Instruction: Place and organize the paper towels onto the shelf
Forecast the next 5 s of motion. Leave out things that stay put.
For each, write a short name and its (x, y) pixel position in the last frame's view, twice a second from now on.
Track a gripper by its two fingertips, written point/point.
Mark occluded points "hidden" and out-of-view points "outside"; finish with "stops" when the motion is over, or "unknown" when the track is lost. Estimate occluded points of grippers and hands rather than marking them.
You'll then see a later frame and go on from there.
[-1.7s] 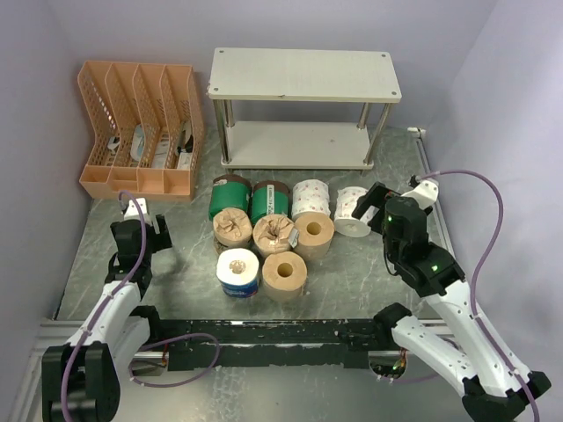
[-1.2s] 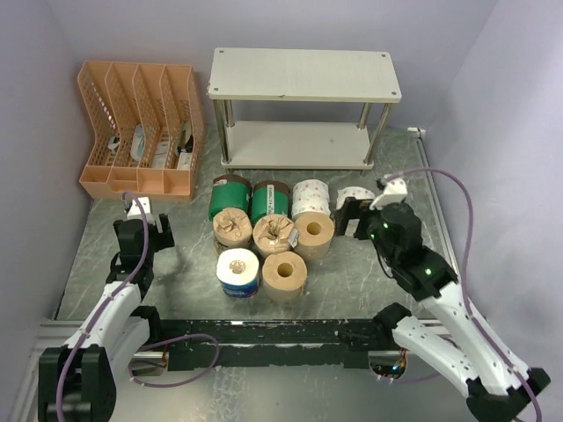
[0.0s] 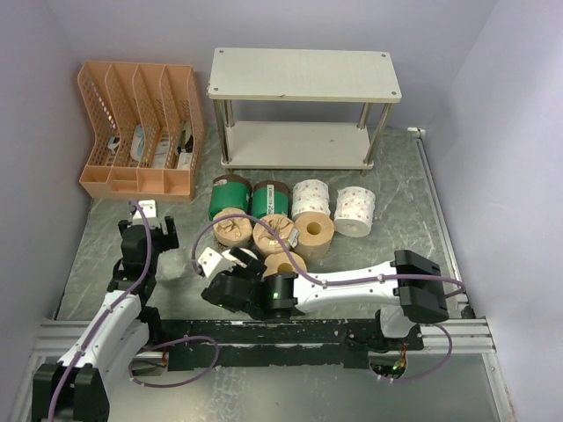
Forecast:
blue-wrapped white paper roll: (238, 272) (237, 268) (239, 270) (259, 214) (277, 158) (272, 138) (255, 143) (249, 137) (246, 133) stops
robot's right gripper: (226, 288)/(244, 262) (224, 278)/(232, 264) (230, 274)/(231, 271) (239, 243)/(242, 239) (266, 157)/(269, 154) (257, 139)/(260, 137) (247, 148)/(249, 145) (239, 140)/(242, 137) (233, 134)/(240, 126) (237, 152)/(257, 131) (248, 210)/(273, 186)

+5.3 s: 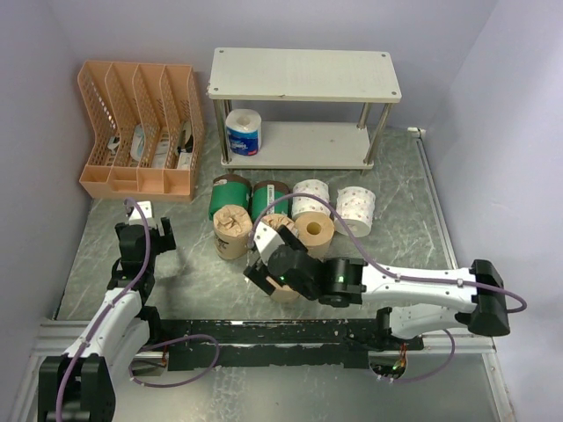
bare brown paper roll: (285, 277) (285, 277) (286, 276) (284, 277) (282, 219) (288, 155) (282, 139) (275, 130) (274, 130) stops
robot's right gripper: (257, 269)/(278, 244) (267, 287)/(287, 262) (270, 286)/(284, 270) (271, 281)/(274, 278) (262, 226)/(266, 222) (282, 147)/(287, 144) (273, 142)/(277, 139) (262, 129)/(266, 127) (262, 133)/(265, 130) (254, 131)/(269, 121) (260, 162)/(292, 145)

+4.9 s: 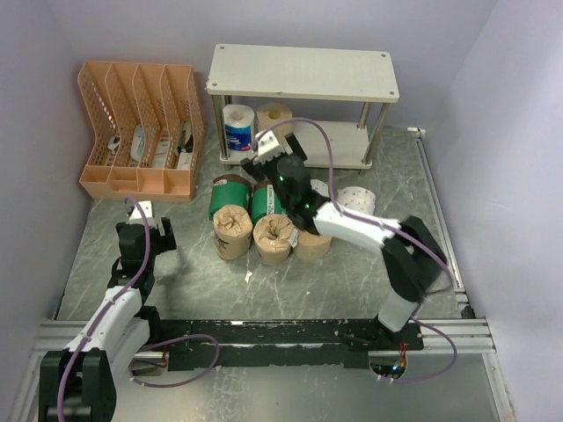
bare brown paper roll: (313, 236) (313, 236) (313, 236) (313, 236) (313, 231) (315, 179) (329, 149) (320, 139) (314, 134) stops
robot's right gripper: (258, 155)/(288, 139) (291, 214)/(315, 189) (303, 250)/(318, 222) (301, 252)/(310, 233) (303, 240)/(305, 237) (297, 192)/(301, 187) (320, 150)/(324, 147) (305, 139)/(308, 136) (297, 135)/(309, 124) (298, 135)/(320, 121) (317, 176)/(343, 167)

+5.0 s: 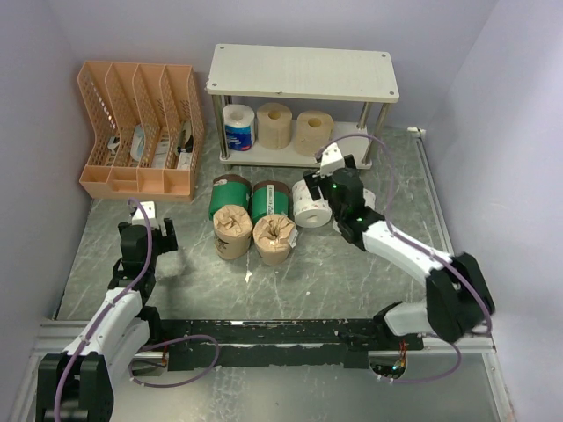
roll wrapped in brown paper: (274, 239) (274, 239) (274, 239) (274, 239) (283, 226) (307, 191) (333, 163) (346, 145) (350, 139) stops
robot's right gripper: (316, 177)/(342, 168) (272, 237)/(288, 215) (269, 251)/(281, 228) (270, 249)/(274, 239) (275, 239)/(275, 238) (301, 190)/(302, 189) (329, 160)/(329, 159) (342, 141)/(343, 140) (341, 138)/(342, 138) (337, 137)/(347, 127) (316, 148)/(342, 131)

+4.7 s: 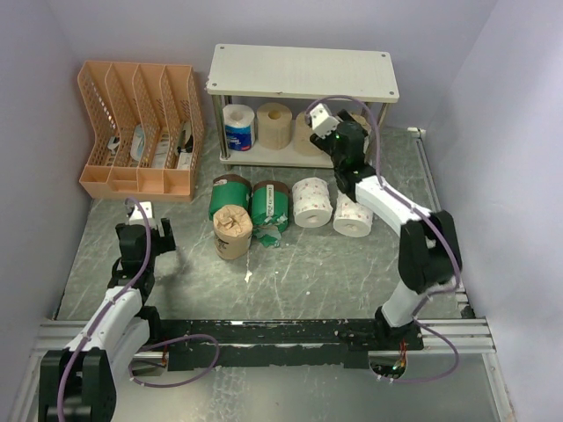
white patterned paper roll: (311, 202) (311, 202) (311, 202) (311, 202) (309, 196) (294, 170) (269, 118) (295, 61) (372, 52) (381, 55) (347, 41)
robot's right gripper: (335, 135)/(352, 121) (296, 192)/(317, 172) (309, 223)/(325, 202) (309, 222)/(321, 205) (316, 206)/(317, 205) (307, 170)/(308, 169) (288, 129)/(289, 129) (300, 70)/(301, 71) (384, 64)/(384, 66) (390, 63)/(390, 66) (355, 48)/(355, 50)

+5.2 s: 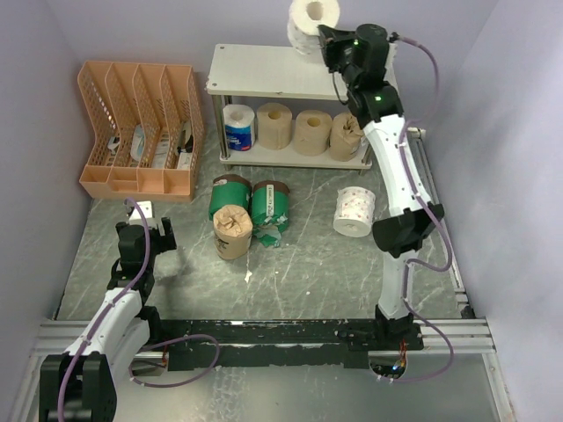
white patterned paper roll: (312, 25) (295, 31) (290, 31) (284, 35) (281, 40) (280, 47) (280, 54) stops
robot's left gripper: (139, 232)/(168, 229) (139, 232)/(168, 229) (139, 233)/(168, 230) (139, 233)/(168, 230) (139, 233)/(168, 230) (139, 233)/(168, 230) (139, 233)/(168, 230) (145, 232)/(174, 230) stops
robot's right gripper: (322, 30)/(322, 33) (292, 46)/(292, 48) (294, 43)/(295, 46) (294, 44)/(295, 46) (292, 44)/(292, 46) (289, 59)/(289, 63) (288, 24)/(300, 56) (311, 175)/(347, 166) (338, 223)/(365, 204) (350, 229)/(370, 211) (346, 228)/(361, 213)

